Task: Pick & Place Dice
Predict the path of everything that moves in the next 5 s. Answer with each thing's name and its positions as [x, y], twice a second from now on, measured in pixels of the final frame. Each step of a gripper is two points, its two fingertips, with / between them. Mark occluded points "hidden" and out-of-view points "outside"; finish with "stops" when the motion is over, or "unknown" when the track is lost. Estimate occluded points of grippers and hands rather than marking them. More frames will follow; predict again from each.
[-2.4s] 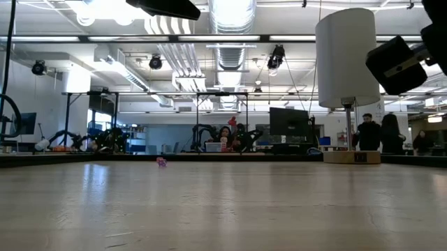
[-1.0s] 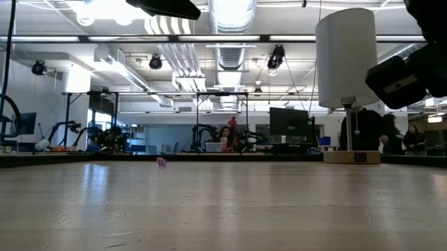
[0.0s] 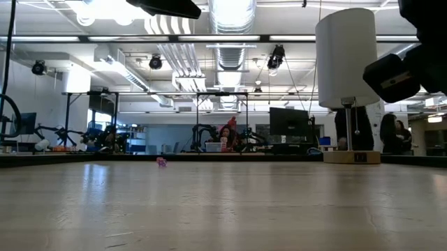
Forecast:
robot's left gripper: [199, 15]/[200, 14] [199, 15]/[200, 14] [199, 15]/[200, 14] [199, 15]/[200, 14] [199, 15]/[200, 14] [199, 15]/[200, 14] [199, 15]/[200, 14] [194, 26]/[194, 24] [155, 88]/[153, 86] outside outside
robot's right gripper: outside outside outside outside outside outside outside [421, 78]/[406, 80] [364, 68]/[357, 68] stops

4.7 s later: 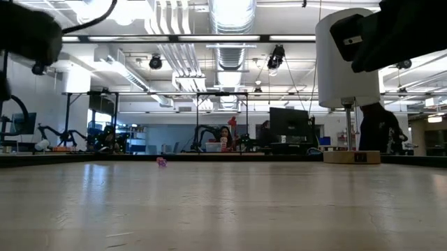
blue die: hidden hidden [0, 176] hidden hidden [66, 176] [102, 174] [121, 173] [132, 172] stops
robot's left gripper: outside outside [10, 167]/[5, 165] outside outside [33, 178]/[25, 178] [79, 179]/[74, 181] [134, 178]/[132, 181] [149, 163]/[148, 165] [131, 156]/[130, 158] [130, 160]/[128, 162]

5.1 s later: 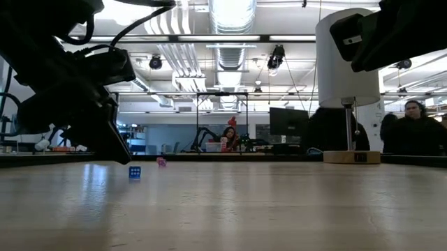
blue die: [135, 172] [144, 172] [170, 170] [184, 170] [195, 170] [208, 169] [212, 168] [214, 168] [215, 168] [221, 168] [251, 168]
robot's left gripper: [129, 160]/[128, 162] [135, 170]/[134, 172] [166, 176]/[168, 179] [173, 181]/[175, 183] [189, 178]/[191, 180] [201, 171]/[203, 173] [207, 167]/[210, 168] [211, 164]/[214, 165] [211, 164]/[214, 165] [213, 168]/[215, 169] [245, 171]/[249, 172]
robot's right gripper: [364, 67]/[357, 68] [365, 68]/[357, 69] [365, 68]/[358, 69] [365, 68]/[358, 69] [365, 68]/[357, 69] [365, 68]/[357, 69] [364, 68]/[357, 69] [362, 63]/[354, 64] [362, 63]/[354, 64] [361, 62]/[354, 63] [359, 58]/[352, 59]

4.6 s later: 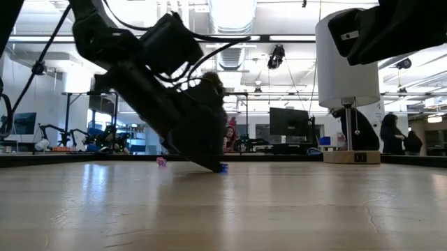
blue die: [223, 168] [258, 168] [287, 168] stops
robot's left gripper: [217, 173]/[220, 174] [254, 171]/[257, 173] [284, 161]/[289, 163] [278, 130]/[282, 130] [257, 83]/[260, 82] [241, 45]/[242, 42] stops
robot's right gripper: [361, 61]/[353, 62] [359, 58]/[352, 59] [359, 57]/[352, 58] [355, 49]/[348, 50] [363, 47]/[340, 52] [326, 75]/[317, 82] [312, 119]/[309, 121] [292, 147]/[297, 146] [284, 164]/[290, 161] stops

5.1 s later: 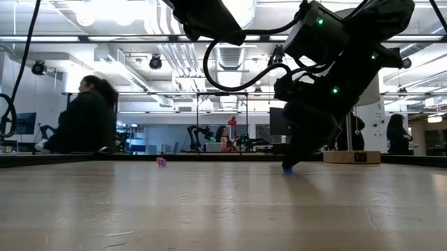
blue die: [288, 168] [287, 154] [298, 128] [373, 82] hidden hidden hidden hidden hidden hidden hidden
robot's left gripper: [241, 43]/[242, 39] [241, 42]/[243, 39] [241, 43]/[242, 39] [241, 43]/[242, 39] [242, 42]/[243, 39] [243, 41]/[244, 38] [244, 40]/[245, 36] [244, 40]/[245, 36] [244, 40]/[245, 37] [218, 71]/[219, 70] [176, 124]/[180, 124]
robot's right gripper: [286, 165]/[288, 164] [285, 162]/[287, 161] [295, 126]/[296, 126] [360, 72]/[356, 74] outside outside outside outside outside outside/[415, 50] [395, 33]/[380, 38]

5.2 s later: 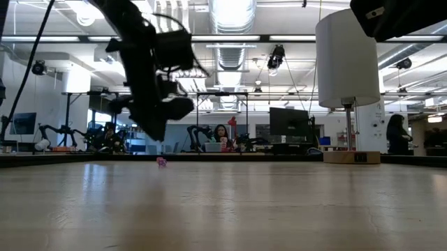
purple die: [162, 163] [162, 163] [162, 163] [165, 164] [166, 164] [166, 164] [166, 164] [167, 164] [169, 164] [172, 165] [181, 165]
robot's left gripper: [158, 139]/[163, 140] [156, 151]/[162, 151] [154, 157]/[159, 157] [159, 163]/[165, 163] [165, 167]/[171, 166] [170, 158]/[176, 157] [155, 155]/[160, 155] [154, 164]/[160, 163] [158, 163]/[164, 162] [162, 162]/[168, 161] [171, 166]/[177, 165]

